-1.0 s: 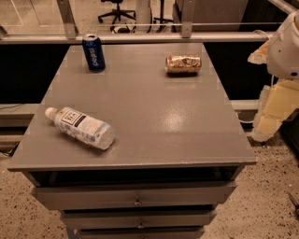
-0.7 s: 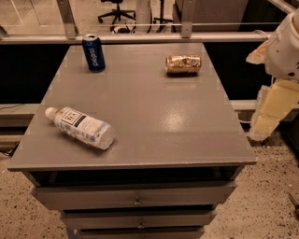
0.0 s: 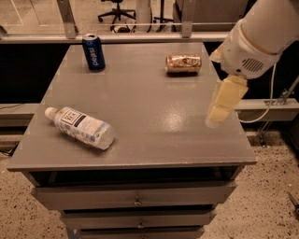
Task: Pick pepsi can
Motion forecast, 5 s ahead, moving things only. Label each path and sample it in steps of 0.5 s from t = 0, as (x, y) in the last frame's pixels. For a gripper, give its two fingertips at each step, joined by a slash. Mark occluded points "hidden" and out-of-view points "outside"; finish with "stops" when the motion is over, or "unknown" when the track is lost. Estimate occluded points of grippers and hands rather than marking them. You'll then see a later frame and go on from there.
robot gripper: (211, 125)/(211, 57) (178, 114)/(183, 53) (175, 113)/(181, 52) (148, 101)/(161, 49) (121, 89)/(141, 46) (109, 80)/(131, 44) (98, 74)/(121, 43) (85, 71)/(109, 43) (77, 69)/(98, 43) (73, 65)/(92, 43) (77, 58)/(84, 47)

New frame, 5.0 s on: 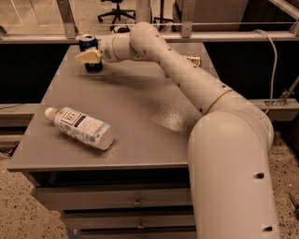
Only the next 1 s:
blue pepsi can: (91, 54) (95, 50) (97, 43)
robot gripper: (77, 58)/(84, 47) (84, 53)/(89, 43) (86, 46)/(91, 36)

